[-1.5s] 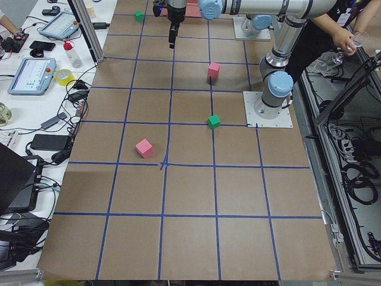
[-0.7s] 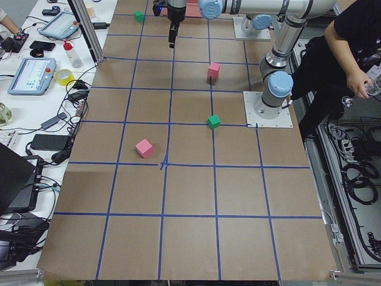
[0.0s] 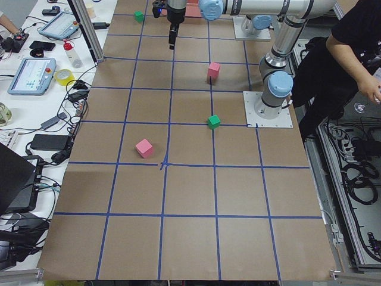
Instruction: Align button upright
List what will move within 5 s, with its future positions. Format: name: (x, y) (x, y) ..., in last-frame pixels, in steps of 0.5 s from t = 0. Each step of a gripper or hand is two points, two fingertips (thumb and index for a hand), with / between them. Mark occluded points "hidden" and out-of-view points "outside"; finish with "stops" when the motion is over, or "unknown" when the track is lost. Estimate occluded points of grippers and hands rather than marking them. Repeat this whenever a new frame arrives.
human hand on the left: (380, 92)/(380, 102) (372, 69)/(371, 78) (363, 46)/(362, 53) (359, 34)/(358, 41) outside outside outside outside outside outside outside
robot's right gripper: outside outside outside outside (180, 1)/outside (183, 7)/outside (184, 8)/(186, 1) (185, 10)/(186, 3) (185, 6)/(186, 2) outside outside

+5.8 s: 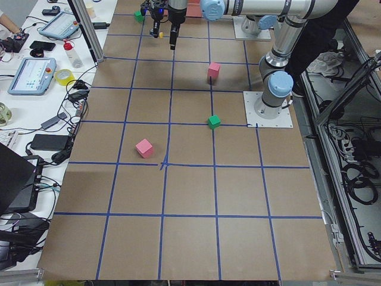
yellow-capped black push button: (157, 34) (157, 44) (157, 54) (158, 61) stops
robot's left gripper: (173, 50)/(175, 38) (173, 50)/(175, 38) (174, 48)/(176, 37) (169, 43)/(172, 32) (170, 47)/(173, 36) (171, 51)/(173, 40) (172, 54)/(173, 43) (174, 60)/(174, 49) (168, 63)/(168, 52) (164, 63)/(164, 53) (162, 65)/(162, 56)
robot's right gripper: (157, 40)/(158, 36) (158, 55)/(157, 51) (160, 60)/(158, 56) (160, 63)/(158, 59) (162, 65)/(158, 59) (158, 57)/(154, 49) (154, 33)/(153, 25) (157, 16)/(158, 8) (160, 13)/(161, 5) (163, 7)/(166, 1) outside

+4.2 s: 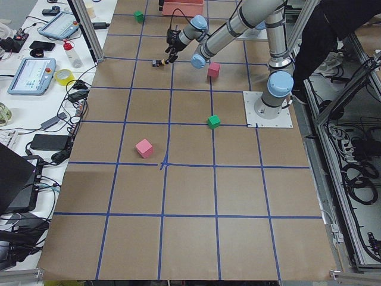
yellow-capped black push button: (158, 63) (158, 63) (158, 63) (158, 62) (159, 59) (163, 54) (167, 49) (171, 51) (171, 53) stops
robot's left gripper: (166, 64)/(167, 53) (163, 63)/(163, 54) (161, 66)/(162, 57) (161, 66)/(162, 60) (159, 61)/(160, 56) (158, 51)/(158, 46) (171, 47)/(169, 43) (174, 51)/(171, 46) (176, 55)/(172, 51) (176, 55)/(172, 51) (175, 54)/(167, 44)
robot's right gripper: (162, 12)/(163, 4) (167, 5)/outside outside outside outside stops

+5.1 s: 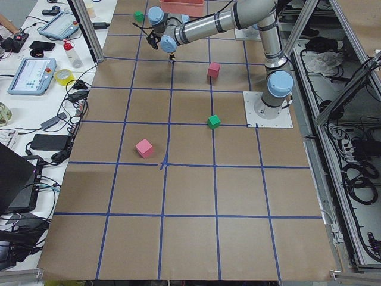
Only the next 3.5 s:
robot's left gripper: (172, 52)/(164, 41) (173, 34)/(165, 22) (181, 34)/(177, 22) (172, 46)/(173, 34) (170, 47)/(172, 36) (166, 47)/(168, 35) (167, 43)/(169, 32) (171, 43)/(173, 31)

